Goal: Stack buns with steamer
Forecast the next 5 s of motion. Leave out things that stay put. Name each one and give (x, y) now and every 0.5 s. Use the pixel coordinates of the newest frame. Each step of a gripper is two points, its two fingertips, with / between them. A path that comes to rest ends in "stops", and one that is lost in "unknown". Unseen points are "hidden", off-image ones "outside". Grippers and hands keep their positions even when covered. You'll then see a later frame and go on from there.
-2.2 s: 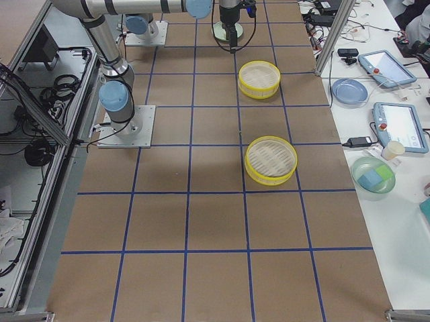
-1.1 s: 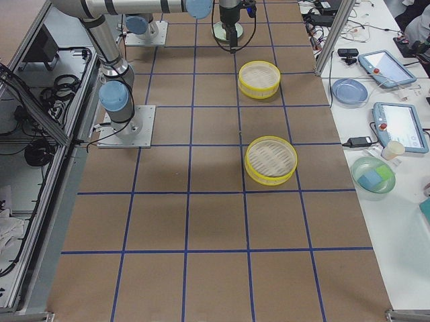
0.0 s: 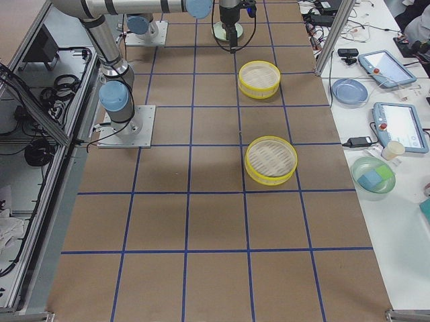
yellow steamer basket: (271, 160) (271, 160) (271, 160) (271, 160) (271, 160) (271, 160) (270, 160) (269, 161) (267, 161) (267, 154) (267, 140)
white bun: hidden hidden hidden hidden (228, 32) (235, 29) (247, 22) (253, 35) (258, 52) (260, 61) (259, 65)
robot's left gripper: outside (232, 1)/(233, 9) (233, 15)/(233, 22) (231, 25)/(230, 32) (229, 31)/(229, 36) (234, 29)/(234, 30) (247, 21)/(248, 22) (259, 32)/(259, 33) (262, 51)/(263, 51) (258, 63)/(259, 64) (256, 63)/(260, 64)
robot's right gripper: (230, 41)/(233, 53) (230, 43)/(234, 55) (237, 52)/(242, 64) (255, 85)/(260, 100) (273, 124)/(277, 141) (273, 155)/(277, 174) (272, 170)/(275, 188) (272, 174)/(276, 189) (273, 180)/(274, 184) (274, 180)/(274, 182) (273, 166)/(274, 168)

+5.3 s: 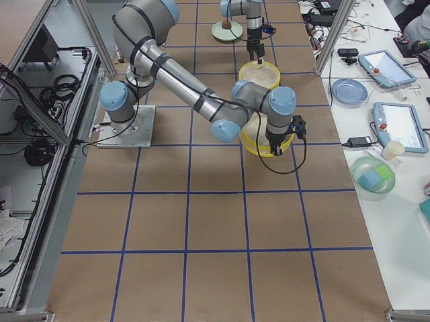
yellow steamer basket: (267, 132) (269, 112) (269, 86) (268, 65) (265, 67) (262, 69) stops
robot's left gripper: (253, 60)/(260, 64) (253, 56)/(260, 60) (255, 34)/(261, 40) (251, 8)/(252, 16) (239, 7)/(238, 14) (230, 18)/(229, 24) (227, 23)/(226, 29) (227, 24)/(226, 29) (230, 22)/(230, 23) (235, 11)/(235, 12) (245, 7)/(245, 8)
robot's right gripper: (273, 151)/(273, 153) (273, 130)/(274, 132) (273, 101)/(273, 103) (266, 76)/(266, 78) (263, 80)/(263, 81) (262, 83)/(262, 84) (262, 84)/(262, 85) (261, 85)/(261, 86) (261, 83)/(261, 87) (262, 76)/(261, 87) (248, 55)/(248, 68)

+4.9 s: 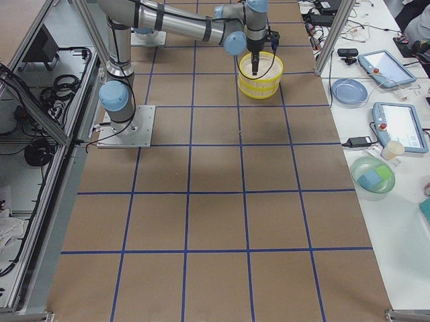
brown bun: hidden hidden (260, 24) (261, 34) (262, 45) (263, 54) (263, 60) stops
robot's left gripper: (242, 7)/(242, 7) (255, 15)/(256, 15) (262, 25)/(263, 25) (264, 41)/(265, 41) (260, 52)/(263, 52) (256, 50)/(265, 52) (255, 42)/(263, 46) (251, 13)/(256, 20) outside outside outside
robot's right gripper: (254, 61)/(254, 74) (230, 40)/(228, 53) (224, 32)/(223, 44) (225, 33)/(225, 46) (225, 33)/(225, 46) (225, 33)/(224, 46) (225, 33)/(224, 46) (226, 33)/(225, 45) (232, 33)/(232, 46) (236, 34)/(236, 46) (238, 35)/(238, 47)

